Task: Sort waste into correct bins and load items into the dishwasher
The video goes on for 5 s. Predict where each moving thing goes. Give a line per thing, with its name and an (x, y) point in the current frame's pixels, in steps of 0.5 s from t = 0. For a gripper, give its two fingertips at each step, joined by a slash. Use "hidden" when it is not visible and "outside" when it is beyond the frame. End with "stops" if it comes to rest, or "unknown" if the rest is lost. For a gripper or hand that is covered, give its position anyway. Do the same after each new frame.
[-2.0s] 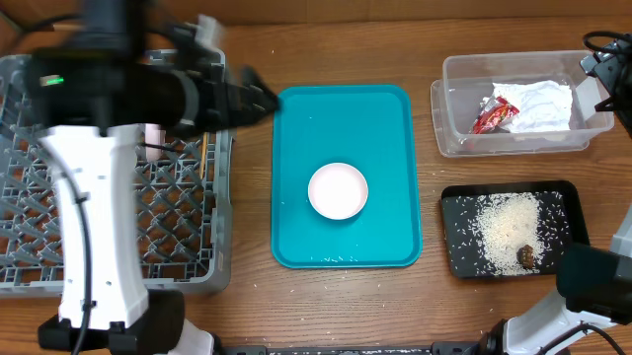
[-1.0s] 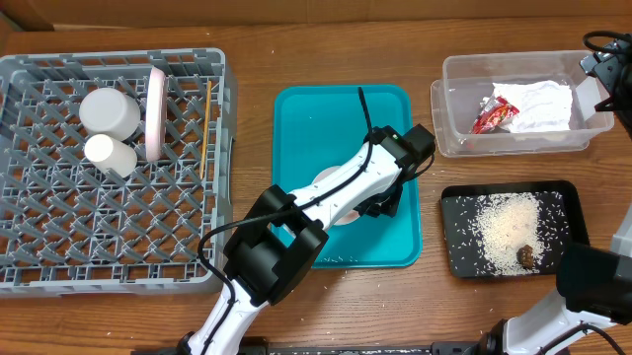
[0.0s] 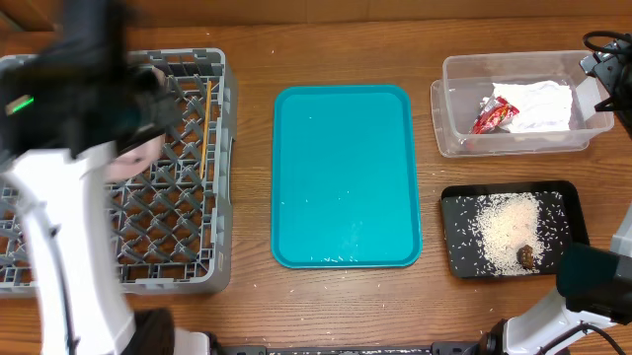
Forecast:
pink bowl: (129, 150) (90, 178) (102, 176) (97, 182) (93, 191) (93, 197) (93, 204) (94, 210) (95, 217) stops
robot's left gripper: (159, 120)/(159, 120) (89, 145)/(89, 145) (95, 160)/(95, 160) (85, 172)/(84, 171) (84, 196)/(67, 176) (66, 239)/(59, 219) (62, 196)/(62, 196) (102, 194)/(102, 194) (51, 208)/(51, 208) (112, 193)/(147, 153) (150, 190)/(195, 160)

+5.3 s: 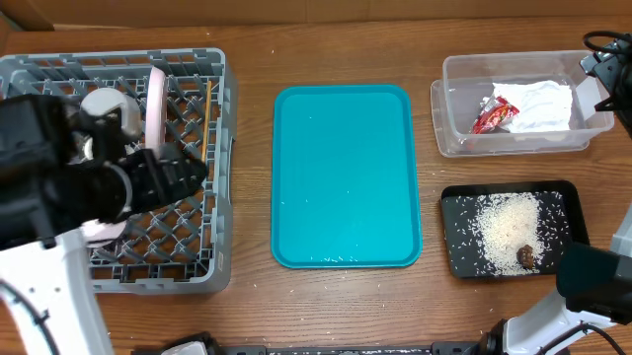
robot's left gripper: (157, 190)/(207, 169) (210, 177)/(260, 185) (199, 192)/(250, 200) (177, 210)/(228, 206) (164, 213)/(216, 205) stops
robot's right gripper: (599, 82)/outside (599, 82)/outside (599, 82)/outside (599, 82)/outside (599, 82)/outside (599, 82)/outside (599, 82)/outside (605, 67)/outside (589, 105)/outside (552, 171)/(598, 212) (500, 195)/(541, 210)

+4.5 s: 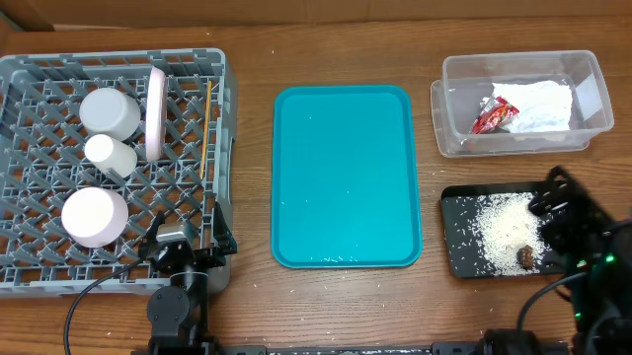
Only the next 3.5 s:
robot's right gripper: (552, 171)/(598, 212) (500, 195)/(541, 210) (490, 197)/(529, 206) (479, 192)/(519, 196) (475, 190)/(517, 194) (478, 195)/(527, 202) stops

